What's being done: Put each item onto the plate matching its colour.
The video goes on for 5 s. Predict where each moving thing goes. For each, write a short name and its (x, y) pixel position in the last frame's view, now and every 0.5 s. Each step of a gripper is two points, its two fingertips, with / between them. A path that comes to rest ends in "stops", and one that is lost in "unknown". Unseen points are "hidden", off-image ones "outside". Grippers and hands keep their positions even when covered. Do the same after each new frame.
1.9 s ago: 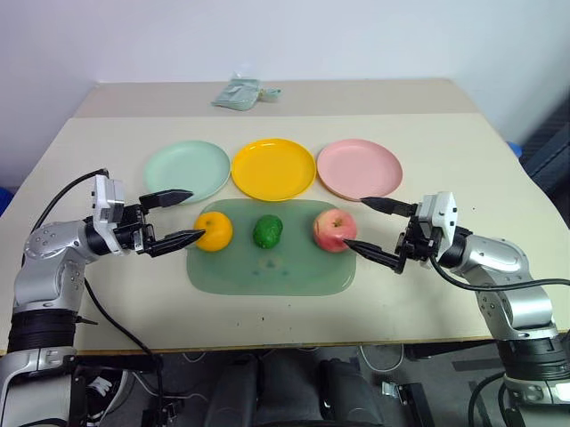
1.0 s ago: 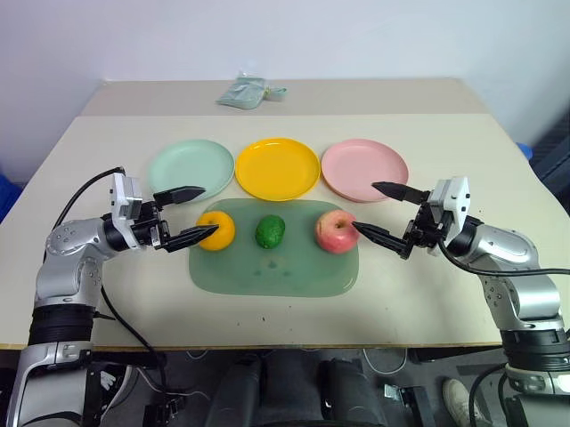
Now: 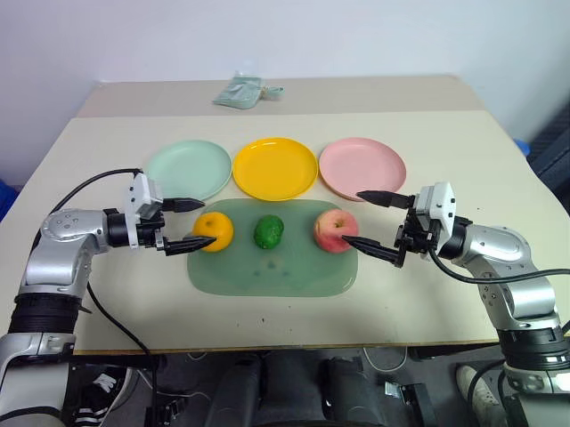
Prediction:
orange: (214, 231) (214, 232) (215, 234) (217, 210) (226, 168) (274, 156) (282, 160) (279, 170) stops
left gripper: (206, 205)/(217, 238) (212, 211)/(223, 245) (218, 213)/(228, 245) (218, 189)/(232, 218) (224, 148)/(243, 173) (267, 140)/(292, 160) (271, 146)/(298, 164) (261, 131)/(290, 150) (245, 153)/(260, 182) (256, 189)/(268, 225) (270, 205)/(283, 239)
right gripper: (355, 194)/(341, 237) (356, 197)/(341, 238) (351, 209)/(340, 256) (356, 193)/(341, 237) (367, 165)/(343, 204) (389, 150)/(357, 181) (390, 152)/(357, 183) (383, 155)/(353, 188) (370, 176)/(347, 216) (366, 181)/(346, 222) (366, 181)/(345, 222)

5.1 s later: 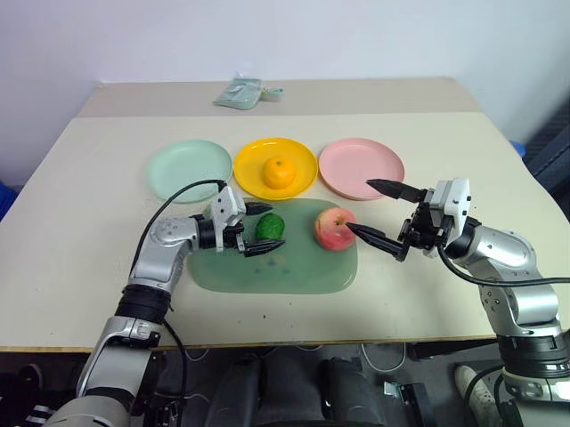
green lime: (270, 229) (265, 230) (260, 221) (202, 172) (174, 173) (173, 181) stops
red apple: (336, 229) (336, 229) (336, 229) (336, 229) (336, 229) (335, 229) (334, 229) (335, 229) (332, 228) (330, 227) (362, 152)
left gripper: (273, 207)/(286, 241) (276, 209)/(289, 240) (272, 204)/(282, 225) (204, 154)/(224, 165) (165, 156)/(193, 160) (167, 147)/(204, 156) (196, 126)/(224, 150) (229, 184)/(239, 218) (231, 187)/(241, 222) (233, 189)/(243, 225) (232, 172)/(249, 205)
right gripper: (366, 181)/(345, 222) (366, 181)/(346, 222) (366, 181)/(346, 222) (364, 171)/(341, 211) (364, 154)/(337, 192) (364, 163)/(338, 201) (359, 184)/(339, 224) (341, 198)/(322, 232) (337, 203)/(320, 237) (336, 206)/(321, 236) (379, 136)/(351, 155)

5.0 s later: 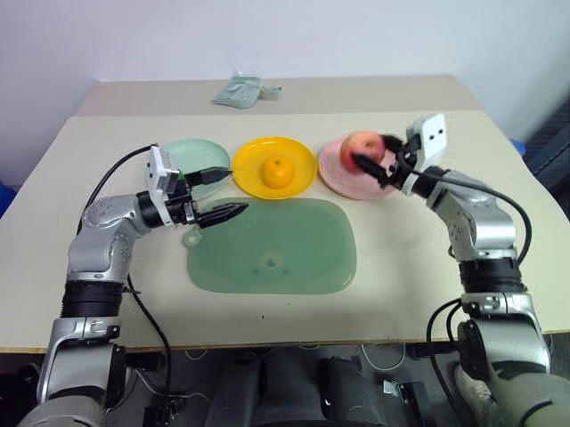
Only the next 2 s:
red apple: (362, 152) (379, 165) (376, 167) (376, 167) (380, 169)
left gripper: (232, 172)/(249, 205) (241, 165)/(260, 198) (232, 174)/(249, 208) (222, 185)/(235, 219) (212, 197)/(223, 232)
right gripper: (379, 136)/(351, 155) (387, 154)/(364, 165) (375, 174)/(354, 201) (360, 198)/(348, 240) (353, 220)/(346, 273)

